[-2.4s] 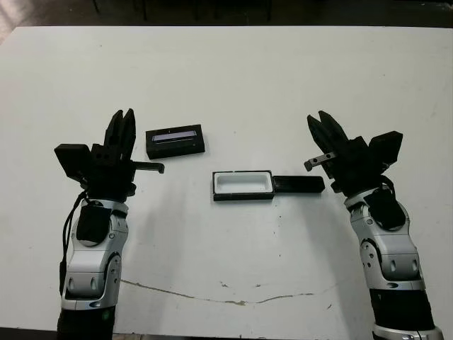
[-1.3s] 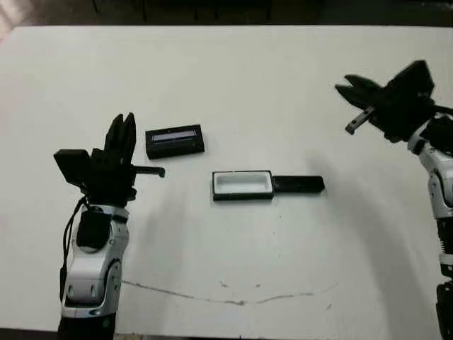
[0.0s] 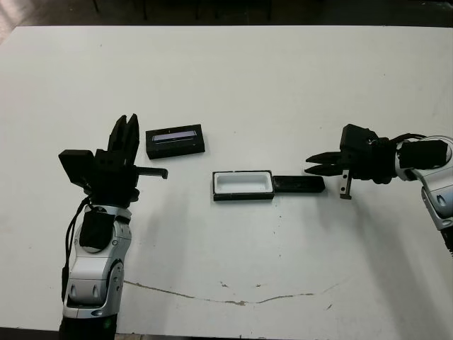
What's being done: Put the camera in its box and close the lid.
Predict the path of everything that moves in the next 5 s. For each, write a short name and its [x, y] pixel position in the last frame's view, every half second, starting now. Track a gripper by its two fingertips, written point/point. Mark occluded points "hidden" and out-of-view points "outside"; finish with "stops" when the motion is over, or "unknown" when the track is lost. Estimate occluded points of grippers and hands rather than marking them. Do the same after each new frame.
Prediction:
small black camera: [299, 184] [300, 186] [301, 190] stops
right gripper: [304, 171]/[306, 161] [305, 176]/[306, 166] [307, 183]/[308, 173] [311, 189]/[310, 180] [313, 190]/[312, 181] [317, 171]/[319, 161] [321, 144]/[326, 136] [304, 194]/[313, 161] [299, 212]/[316, 161] [299, 220]/[318, 176] [295, 205]/[304, 186]

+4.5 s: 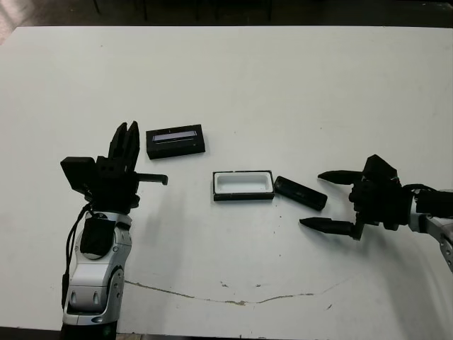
small black camera: [301, 193] [301, 193] [304, 180] [297, 137] [272, 160] [263, 174] [259, 177] [254, 178] stops
right gripper: [299, 220]/[318, 176] [295, 205]/[304, 186] [303, 192]/[311, 173] [296, 151]/[305, 129] [274, 172]/[276, 149] [266, 187]/[265, 164] [262, 190]/[261, 166] [258, 191]/[257, 166] stops

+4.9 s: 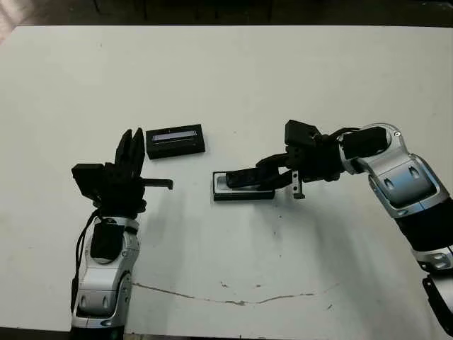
small black camera: [252, 177] [250, 179] [248, 180] [243, 180] stops
left gripper: [130, 129]/[141, 127] [131, 130]/[141, 129] [132, 131]/[141, 130] [132, 132]/[142, 131] [131, 133]/[141, 131] [131, 133]/[141, 131] [124, 114]/[134, 114] [111, 83]/[124, 86] [122, 70]/[137, 88] [157, 87]/[168, 128] [169, 103]/[170, 148]
right gripper: [257, 189]/[256, 165] [255, 191]/[253, 167] [253, 191]/[250, 167] [250, 191]/[246, 167] [249, 194]/[244, 160] [248, 199]/[243, 152] [265, 180]/[266, 138] [294, 146]/[305, 121] [311, 128]/[325, 116] [312, 132]/[320, 125] [312, 134]/[320, 128]

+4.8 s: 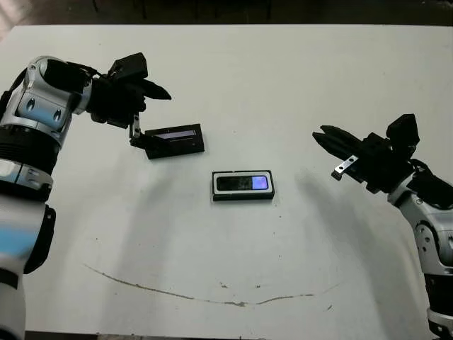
black box lid with label: [176, 142] [176, 142] [175, 141] [173, 140] [173, 142] [197, 125] [210, 133] [216, 158] [223, 170] [230, 173] [235, 176]
left gripper: [171, 98]/[170, 144] [165, 109]/[170, 155] [158, 120]/[169, 161] [150, 131]/[161, 153] [147, 138]/[154, 159] [166, 128]/[176, 152] [179, 136]/[188, 162] [187, 157]/[195, 183] [193, 167]/[202, 193] [199, 169]/[208, 195] [203, 171]/[214, 198]
right gripper: [312, 133]/[320, 127] [311, 136]/[319, 129] [311, 137]/[319, 130] [312, 136]/[319, 129] [313, 134]/[321, 127] [317, 129]/[325, 123] [321, 125]/[329, 119] stops

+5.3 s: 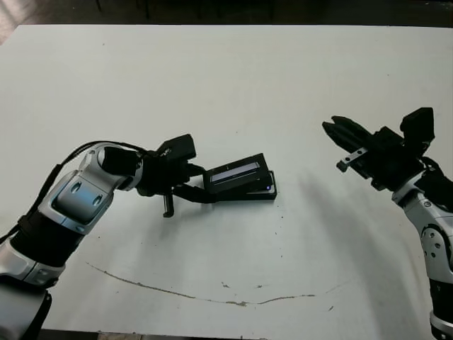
black box lid with label: [237, 176] [244, 180] [248, 181] [248, 184] [247, 185] stops
left gripper: [206, 171]/[217, 199] [214, 170]/[222, 199] [217, 169]/[225, 199] [218, 170]/[226, 200] [217, 171]/[219, 208] [198, 174]/[190, 230] [153, 115]/[187, 154] [213, 123]/[237, 134] [244, 157]/[255, 161] [226, 136]/[237, 140] [194, 90]/[208, 94]

